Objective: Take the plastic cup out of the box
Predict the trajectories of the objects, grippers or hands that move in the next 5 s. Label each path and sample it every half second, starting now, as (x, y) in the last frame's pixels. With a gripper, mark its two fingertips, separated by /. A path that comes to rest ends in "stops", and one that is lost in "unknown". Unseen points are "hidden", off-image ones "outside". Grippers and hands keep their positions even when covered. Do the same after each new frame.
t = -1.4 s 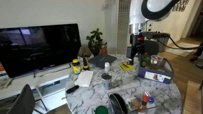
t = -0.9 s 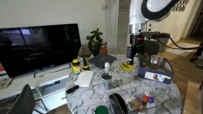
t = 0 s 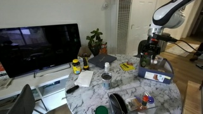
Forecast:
clear plastic cup with white label: (155, 63) (155, 63) (155, 63) (155, 63) (155, 63) (155, 63) (155, 62) (155, 62) (159, 61) (160, 58) (154, 52)
gripper: (153, 60)/(143, 59) (151, 56)/(141, 54) (172, 57)/(161, 55) (171, 58)/(160, 56) (169, 58)/(160, 54) (165, 62)/(158, 58) (161, 63)/(159, 62) (160, 62)/(158, 61) (165, 61)/(163, 60) (168, 57)/(165, 57) (160, 50)/(158, 50)

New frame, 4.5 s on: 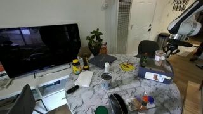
clear plastic cup with white label: (160, 58) (154, 52) (153, 51) (137, 46) (124, 42) (121, 43) (111, 46) (105, 51) (100, 55) (98, 59) (97, 62)
gripper: (168, 58)/(165, 57) (161, 51)/(159, 50) (160, 50)/(157, 50) (146, 43)/(144, 43) (128, 38)/(126, 38) (128, 38)/(126, 39) (118, 42)/(116, 42) (109, 49)/(107, 49) (106, 50)/(104, 50) (103, 56)/(101, 56) (102, 60)/(100, 60)

